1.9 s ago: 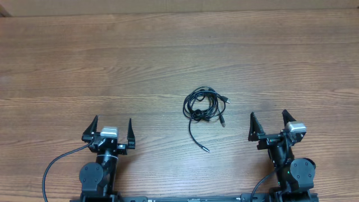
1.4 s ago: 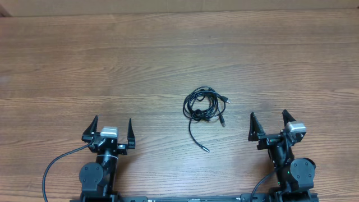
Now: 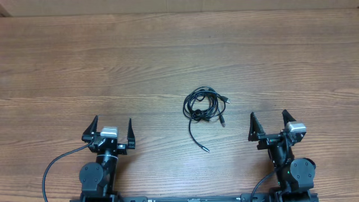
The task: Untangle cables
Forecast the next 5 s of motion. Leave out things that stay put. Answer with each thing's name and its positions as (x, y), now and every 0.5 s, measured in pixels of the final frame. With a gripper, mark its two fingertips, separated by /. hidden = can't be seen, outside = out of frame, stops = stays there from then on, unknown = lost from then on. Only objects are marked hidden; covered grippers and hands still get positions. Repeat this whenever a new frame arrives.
robot's left gripper: (99, 117)/(129, 120) (99, 117)/(130, 120) (99, 117)/(130, 120) (94, 118)/(126, 118) (89, 113)/(122, 113) (33, 134)/(90, 135) outside/(70, 186) (71, 47)/(119, 71) (119, 34)/(148, 41) (147, 56)/(147, 56) (169, 84)/(169, 84)

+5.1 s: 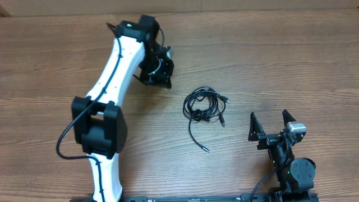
robot's left gripper: (171, 88)/(171, 88) (180, 92)/(180, 92) (178, 91)/(179, 91) (184, 91)/(184, 91) (175, 92)/(202, 89) (176, 89)/(202, 86) (174, 101)/(199, 99) (174, 101)/(199, 98) (177, 104)/(201, 103) (176, 80)/(203, 79) (189, 88)/(190, 88)
robot's right gripper: (253, 114)/(282, 111) (253, 114)/(282, 111) (253, 114)/(282, 111) (253, 114)/(282, 111) (253, 114)/(282, 111) (253, 114)/(282, 111) (253, 114)/(282, 111) (253, 114)/(282, 111) (253, 114)/(281, 111) (252, 114)/(276, 113) (247, 117)/(271, 115)

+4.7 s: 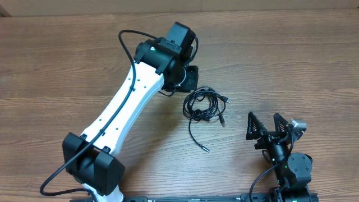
robot's left gripper: (188, 87)/(190, 87) (189, 88)/(190, 88) (189, 88)/(189, 88) (187, 89)/(187, 89) (185, 96)/(193, 96) (185, 90)/(193, 90) (186, 93)/(191, 93) (189, 93)/(193, 93) stops
robot's right gripper: (251, 114)/(274, 115) (258, 109)/(286, 104) (254, 89)/(286, 84) (233, 79)/(250, 78) (227, 82)/(239, 85) (225, 85)/(237, 90) (230, 94)/(240, 100) (224, 96)/(234, 101) (218, 94)/(237, 102) (215, 92)/(240, 103) (215, 92)/(240, 104)

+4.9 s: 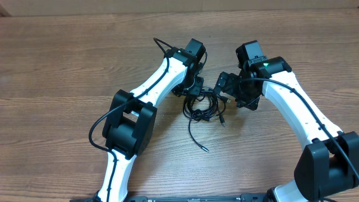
tangled black cable bundle: (203, 108) (203, 108) (203, 108) (203, 107) (202, 106) (196, 105) (190, 104) (186, 104) stops
robot's left gripper: (187, 94)/(194, 95) (187, 93)/(192, 95) (186, 94)/(191, 95) (189, 95)/(192, 96) (188, 97)/(188, 97) (172, 91)/(172, 91) (176, 95)/(176, 95) (169, 95)/(180, 97) (168, 95)/(174, 95) stops
robot's right gripper: (215, 92)/(240, 104) (215, 92)/(240, 104) (215, 92)/(240, 104) (215, 96)/(239, 108) (216, 97)/(238, 107) (205, 93)/(221, 100) (193, 96)/(195, 97) (192, 102)/(192, 102) (181, 120)/(181, 120) (179, 115)/(180, 115) (176, 107)/(182, 109)

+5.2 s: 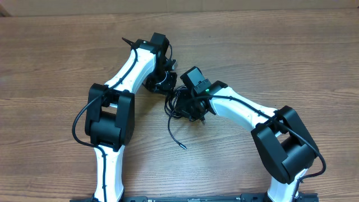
tangled black cable bundle: (184, 105) (182, 105) (184, 108) (186, 110) (187, 112) (188, 113) (190, 114) (190, 112) (190, 112) (190, 112) (190, 109)
robot's left gripper: (167, 94)/(172, 94) (170, 94)/(172, 94) (171, 94)/(173, 94) (172, 95)/(173, 95) (172, 94)/(174, 94) (173, 97)/(176, 97) (177, 94)/(180, 94) (177, 94)/(180, 94) (175, 94)/(181, 94) (175, 95)/(180, 95) (170, 102)/(179, 104)
robot's right gripper: (177, 110)/(183, 113) (175, 109)/(179, 111) (173, 102)/(179, 106) (179, 114)/(182, 116) (187, 118)/(190, 119) (185, 121)/(185, 121) (189, 110)/(189, 110) (190, 102)/(190, 102) (188, 114)/(194, 115) (188, 116)/(193, 117) (189, 116)/(189, 116)

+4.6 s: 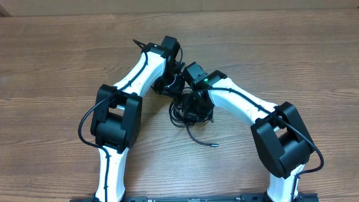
tangled black cable bundle: (190, 112) (190, 108) (190, 105) stops
robot's left gripper: (175, 96)/(180, 97) (169, 104)/(179, 106) (175, 106)/(188, 108) (179, 100)/(187, 100) (183, 100)/(183, 100) stops
robot's right gripper: (187, 116)/(192, 117) (189, 115)/(189, 115) (190, 106)/(190, 106) (190, 104)/(190, 104) (189, 103)/(189, 103) (186, 98)/(186, 98) (189, 100)/(193, 102) (186, 104)/(190, 106) (185, 105)/(187, 106) (188, 103)/(188, 103) (190, 100)/(192, 101)

